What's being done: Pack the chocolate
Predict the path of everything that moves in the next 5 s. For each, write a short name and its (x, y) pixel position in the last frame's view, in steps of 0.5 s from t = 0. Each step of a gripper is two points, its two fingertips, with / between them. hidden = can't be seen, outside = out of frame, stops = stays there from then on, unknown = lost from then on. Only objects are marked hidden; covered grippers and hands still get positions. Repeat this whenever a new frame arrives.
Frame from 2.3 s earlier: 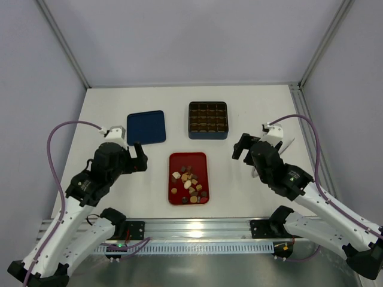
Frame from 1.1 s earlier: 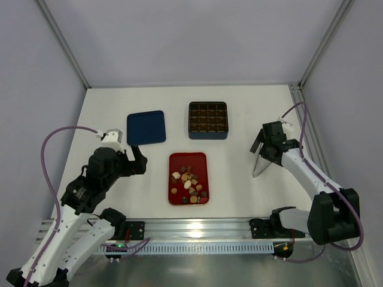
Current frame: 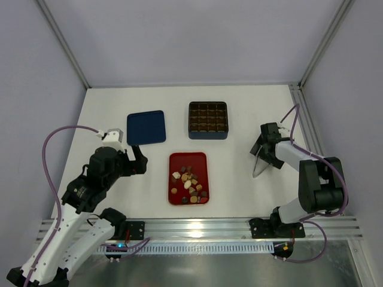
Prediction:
metal tongs: (267, 153) (267, 153) (267, 151) (265, 147) (255, 153) (233, 164) (210, 175) (205, 178) (205, 178) (205, 174) (206, 162)
brown square chocolate: (189, 169) (189, 169) (189, 169) (189, 169) (189, 169) (189, 169) (189, 169) (189, 169) (190, 168) (190, 162) (191, 148)
robot's right gripper: (257, 155)/(274, 165) (259, 154)/(273, 162) (260, 154)/(271, 160) (260, 148)/(271, 154) (251, 154)/(262, 158) (222, 168)/(232, 168) (204, 179)/(213, 177) (201, 181)/(210, 178) (202, 181)/(208, 179) (202, 178)/(207, 176) (204, 167)/(210, 165)

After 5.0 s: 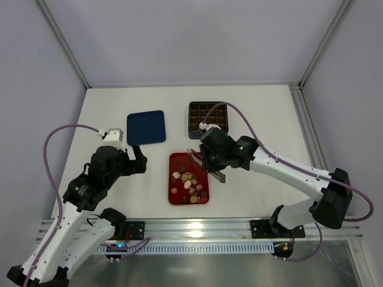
metal tongs: (206, 166) (209, 127) (205, 113) (205, 112) (205, 112) (205, 121) (204, 133) (200, 163) (195, 180) stops
brown square chocolate: (190, 152) (194, 112) (195, 102) (196, 103) (195, 108) stops
robot's right gripper: (204, 168)/(210, 167) (206, 128)/(211, 128) (201, 114)/(206, 115) (202, 116)/(207, 116) (202, 116)/(207, 116) (200, 114)/(207, 114) (201, 127)/(209, 127) (199, 174)/(207, 171) (194, 184)/(202, 180) (190, 185)/(198, 181) (191, 186)/(197, 182)

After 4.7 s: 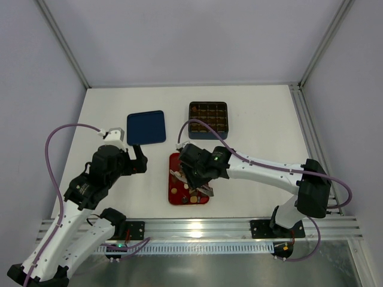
metal tongs: (192, 181) (193, 181) (194, 181) (194, 181) (205, 159) (213, 118) (212, 113) (211, 113) (212, 111) (206, 156) (202, 177)
white square chocolate: (177, 174) (178, 173) (179, 172) (179, 172) (189, 148) (204, 106) (205, 103) (204, 107) stops
robot's right gripper: (190, 186)/(197, 182) (191, 185)/(197, 181) (192, 184)/(197, 181) (193, 184)/(198, 181) (202, 164)/(207, 162) (211, 119)/(216, 119) (209, 114)/(213, 115) (208, 118)/(214, 118) (207, 115)/(214, 115) (203, 154)/(210, 152) (199, 182)/(207, 179)

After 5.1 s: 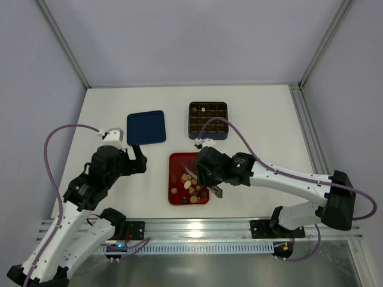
metal tongs: (202, 179) (199, 180) (198, 180) (197, 180) (197, 180) (197, 179) (197, 179) (199, 172) (205, 161) (213, 139) (221, 111)
dark chocolate piece: (184, 167) (184, 167) (184, 167) (184, 167) hidden hidden hidden hidden hidden (200, 125) (213, 101)
robot's right gripper: (199, 182)/(207, 180) (196, 182)/(203, 180) (194, 182)/(202, 179) (194, 182)/(202, 180) (192, 181)/(200, 178) (195, 180)/(203, 177) (196, 180)/(202, 178) (199, 174)/(204, 172) (203, 167)/(207, 166) (212, 140)/(216, 140) (218, 113)/(222, 113)

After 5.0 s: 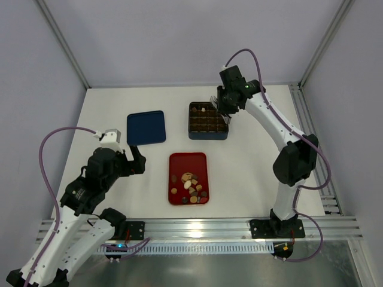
metal tongs: (221, 110) (221, 111) (221, 111) (219, 122) (215, 149) (212, 171) (210, 180) (210, 181) (211, 182) (218, 152) (225, 120)
dark chocolate piece: (214, 100) (215, 105) (213, 109) stops
dark chocolate piece: (194, 177) (194, 177) (194, 177) (194, 177) (194, 177) (194, 177) (194, 177) (195, 177) (196, 175) (206, 142) (217, 107)
robot's right gripper: (218, 113)/(222, 113) (218, 115)/(223, 116) (217, 115)/(223, 115) (218, 124)/(225, 124) (210, 158)/(217, 156) (208, 180)/(215, 177) (207, 185)/(213, 181) (207, 185)/(214, 182) (210, 186)/(215, 183) (210, 172)/(215, 170) (222, 121)/(227, 121)

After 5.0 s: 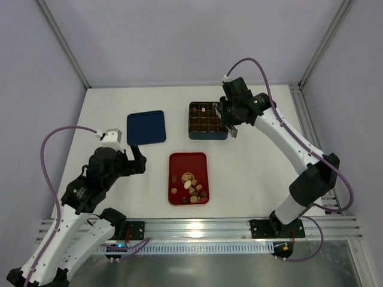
metal tongs: (225, 120) (226, 108) (226, 111) (226, 113) (224, 122) (215, 171) (211, 185) (210, 189) stops
robot's right gripper: (222, 123)/(227, 123) (223, 111)/(227, 111) (224, 115)/(228, 115) (222, 116)/(230, 116) (219, 123)/(228, 123) (210, 173)/(217, 170) (208, 190)/(215, 186) (207, 193)/(214, 189) stops

